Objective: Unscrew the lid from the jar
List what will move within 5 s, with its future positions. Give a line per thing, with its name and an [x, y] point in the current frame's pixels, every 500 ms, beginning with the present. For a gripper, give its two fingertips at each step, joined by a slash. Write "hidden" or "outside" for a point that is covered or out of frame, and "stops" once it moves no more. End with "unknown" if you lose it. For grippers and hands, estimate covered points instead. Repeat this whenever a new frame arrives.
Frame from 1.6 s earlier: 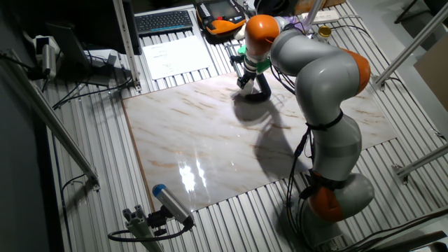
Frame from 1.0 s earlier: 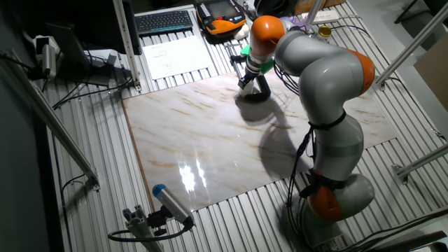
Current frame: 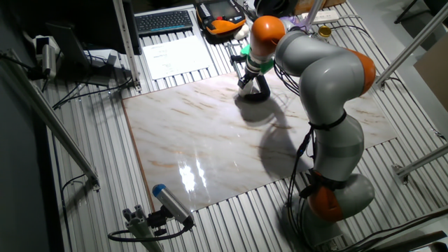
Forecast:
gripper: [241, 86]/[249, 80] [241, 86]/[249, 80] [240, 87]/[250, 80] [239, 84]/[253, 77] [241, 81]/[255, 76] [241, 80]/[255, 78] [241, 79]/[255, 79] stops

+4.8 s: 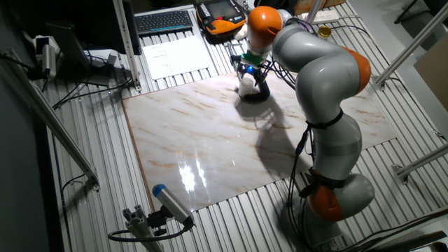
gripper: [242, 77]/[254, 84] [243, 77]/[254, 86] [243, 76]/[253, 87] [244, 74]/[252, 88] [245, 75]/[251, 89] [246, 74]/[249, 89] stops

